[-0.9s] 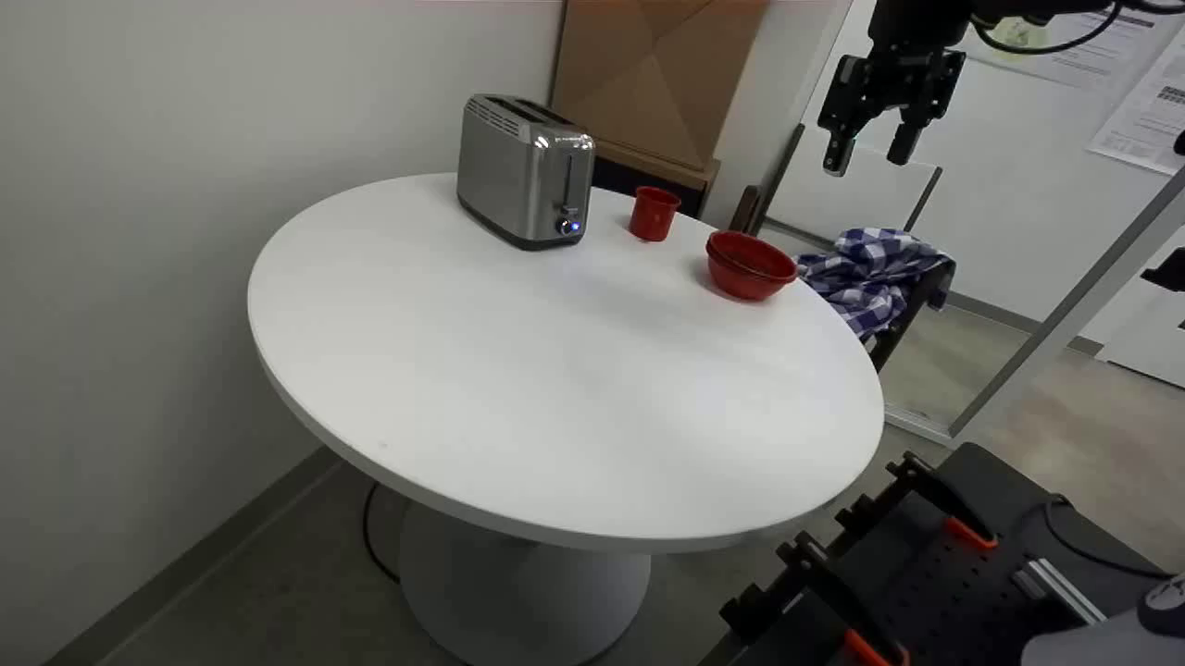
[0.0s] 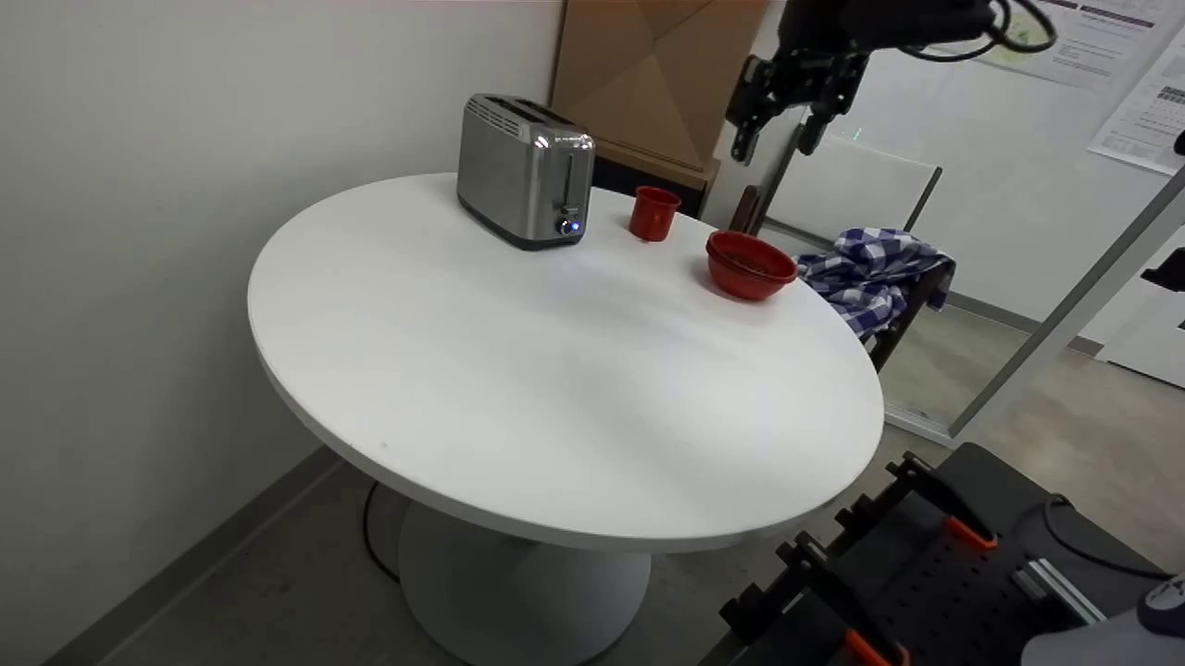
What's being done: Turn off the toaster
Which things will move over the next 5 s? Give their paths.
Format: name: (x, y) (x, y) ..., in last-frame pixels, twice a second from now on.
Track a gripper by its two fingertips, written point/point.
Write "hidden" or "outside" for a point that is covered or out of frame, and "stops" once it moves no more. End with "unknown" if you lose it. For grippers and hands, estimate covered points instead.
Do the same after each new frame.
gripper: (799, 151)/(740, 162) (723, 182)/(672, 200) (668, 215)/(624, 230) (642, 227)/(600, 237) (632, 225)/(592, 234) (627, 229)/(587, 239) (617, 220)/(577, 228) (616, 216)/(574, 222) (612, 240)/(571, 245) (615, 257)/(575, 263) (630, 246)/(593, 249)

